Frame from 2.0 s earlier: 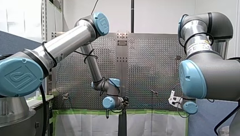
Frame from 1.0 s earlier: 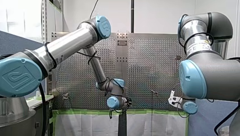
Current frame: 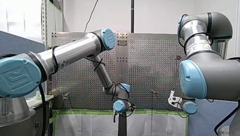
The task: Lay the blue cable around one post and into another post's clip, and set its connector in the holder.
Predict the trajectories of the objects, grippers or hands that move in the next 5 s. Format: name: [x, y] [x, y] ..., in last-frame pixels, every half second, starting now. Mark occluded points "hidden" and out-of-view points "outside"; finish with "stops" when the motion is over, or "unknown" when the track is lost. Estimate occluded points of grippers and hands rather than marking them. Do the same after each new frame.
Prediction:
blue cable with connector: [109, 80] [109, 80] [109, 80] [109, 80] [109, 80] [110, 80] [112, 78] [113, 76] [114, 75] stops
robot's left gripper: [133, 107] [130, 107] [131, 106] [131, 106] [131, 106] [133, 106] [138, 100] [141, 99] [143, 99] [146, 97] [144, 96]
robot's right gripper: [180, 101] [180, 101] [180, 101] [180, 101] [180, 101] [181, 102] [185, 95] [186, 90] [194, 91] [190, 90] [190, 90]

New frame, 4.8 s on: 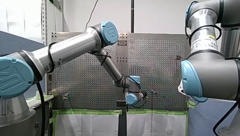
robot's left gripper: [145, 95] [144, 98] [142, 97] [142, 97] [142, 97] [141, 97] [141, 97] [141, 96] stops

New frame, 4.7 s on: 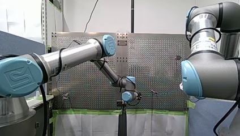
robot's left gripper: [140, 96] [139, 95] [139, 95] [138, 95] [137, 96] [137, 94] [135, 93] [134, 91] [134, 92] [133, 94] [135, 92]
robot's right gripper: [191, 87] [191, 85] [192, 84] [193, 84] [192, 89] [193, 87] [194, 88] [193, 92] [193, 89] [191, 87] [189, 88]

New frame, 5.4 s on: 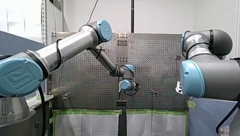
blue cable with connector: [115, 71] [114, 73] [114, 72] [115, 71] [115, 71] [115, 72] [114, 74] [113, 76] [113, 77] stops
robot's left gripper: [137, 87] [133, 94] [140, 95] [146, 94] [145, 93] [144, 93] [143, 94] [140, 92] [139, 84] [138, 77] [134, 69]
robot's right gripper: [187, 91] [186, 94] [186, 93] [185, 93] [185, 93] [185, 93] [185, 93] [184, 93] [183, 93] stops

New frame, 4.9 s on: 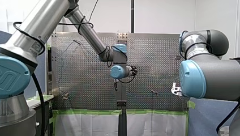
robot's left gripper: [135, 71] [126, 63] [115, 58] [103, 67] [97, 75] [95, 80] [92, 83] stops
robot's right gripper: [181, 93] [181, 93] [180, 93] [180, 92] [180, 93] [180, 92] [180, 92] [179, 92] [178, 88] [172, 83] [169, 78]

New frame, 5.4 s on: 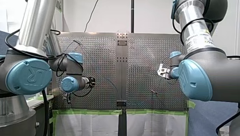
blue cable with connector: [112, 83] [116, 79] [120, 76] [122, 73] [121, 74] [121, 74] [121, 74] stops
robot's right gripper: [167, 76] [169, 69] [173, 57] [178, 49] [181, 53] [182, 55] [181, 55] [181, 56] [180, 58] [180, 57] [180, 59]

